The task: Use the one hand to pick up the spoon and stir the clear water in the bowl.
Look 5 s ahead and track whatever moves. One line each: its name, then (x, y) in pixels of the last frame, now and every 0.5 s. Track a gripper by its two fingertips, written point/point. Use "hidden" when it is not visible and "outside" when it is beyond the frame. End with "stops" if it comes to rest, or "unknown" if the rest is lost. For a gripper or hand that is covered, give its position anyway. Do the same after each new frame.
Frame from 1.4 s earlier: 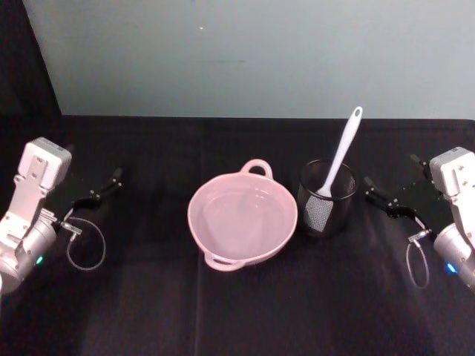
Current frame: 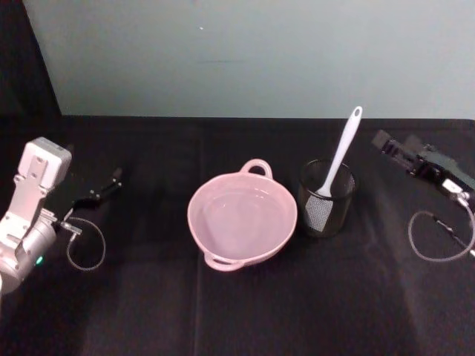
white silicone spatula: (334, 174) (334, 174) (334, 174) (334, 174) (334, 174) (334, 174) (336, 170) (345, 148) (332, 118) (298, 106) (257, 153)
robot's right gripper: (376, 139)/(405, 142) (355, 133)/(380, 141) (339, 127)/(364, 131) (334, 123)/(358, 128) (334, 122)/(356, 126) (339, 123)/(352, 125) (346, 124)/(350, 124) (354, 98)/(359, 96) (349, 57)/(354, 54) (291, 51)/(296, 46) (250, 112)/(254, 108)

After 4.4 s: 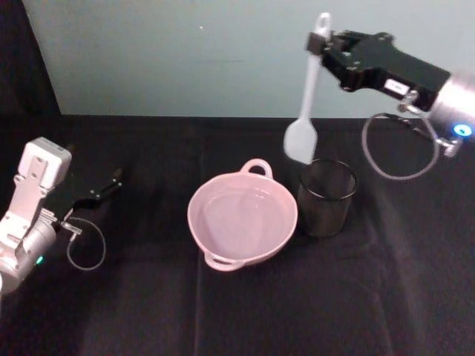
white silicone spatula: (308, 96) (260, 145) (245, 185) (237, 173) (229, 161) (254, 157) (271, 167) (255, 185) (239, 203) (240, 179) (242, 155)
robot's right gripper: (308, 43)/(313, 39) (253, 102)/(257, 98) (234, 146)/(238, 141) (206, 147)/(209, 143) (214, 119)/(218, 115) (237, 118)/(242, 114) (260, 130)/(264, 126) (272, 153)/(276, 149) (237, 165)/(241, 160) (217, 143)/(222, 139) (241, 118)/(246, 114)

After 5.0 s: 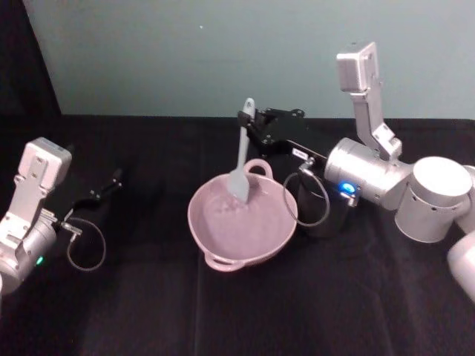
white silicone spatula: (242, 155) (260, 167) (238, 186) (225, 170) (258, 162) (249, 185) (240, 177) (233, 159) (257, 162) (243, 185) (217, 178)
robot's right gripper: (241, 118)/(246, 114) (259, 133)/(264, 129) (228, 155)/(233, 150) (218, 128)/(223, 124) (252, 118)/(257, 114) (243, 147)/(248, 142) (209, 153)/(213, 148) (228, 118)/(233, 114) (250, 124)/(255, 120) (237, 144)/(242, 139) (212, 137)/(217, 133)

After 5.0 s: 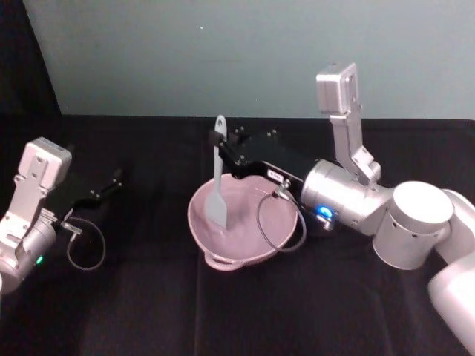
white silicone spatula: (217, 178) (239, 155) (261, 158) (246, 180) (213, 185) (234, 156) (269, 159) (235, 183) (215, 174) (253, 155) (255, 179)
robot's right gripper: (212, 137)/(217, 133) (233, 111)/(239, 108) (261, 118)/(266, 114) (236, 144)/(242, 139) (206, 144)/(211, 140) (233, 115)/(238, 112) (264, 122)/(269, 119) (231, 153)/(236, 149) (211, 135)/(216, 131) (245, 114)/(251, 110) (246, 139)/(252, 135)

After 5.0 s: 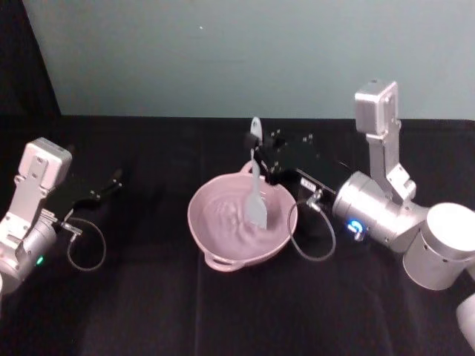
white silicone spatula: (255, 179) (217, 191) (229, 165) (250, 157) (274, 152) (321, 116) (351, 109) (346, 140) (341, 167) (340, 170) (339, 173)
robot's right gripper: (246, 139)/(252, 135) (209, 150)/(214, 146) (221, 121)/(227, 118) (257, 118)/(263, 115) (279, 102)/(284, 101) (340, 53)/(346, 52) (373, 57)/(378, 57) (365, 94)/(370, 94) (359, 119)/(364, 119) (359, 126)/(363, 127) (356, 129)/(361, 129)

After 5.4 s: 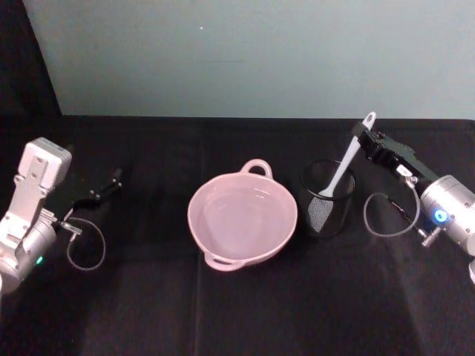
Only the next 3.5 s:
robot's right gripper: (356, 128)/(361, 129) (348, 126)/(366, 129) (342, 125)/(372, 130) (346, 129)/(380, 129) (362, 152)/(404, 141) (411, 165)/(462, 151) (416, 183)/(466, 172) (416, 182)/(465, 172)

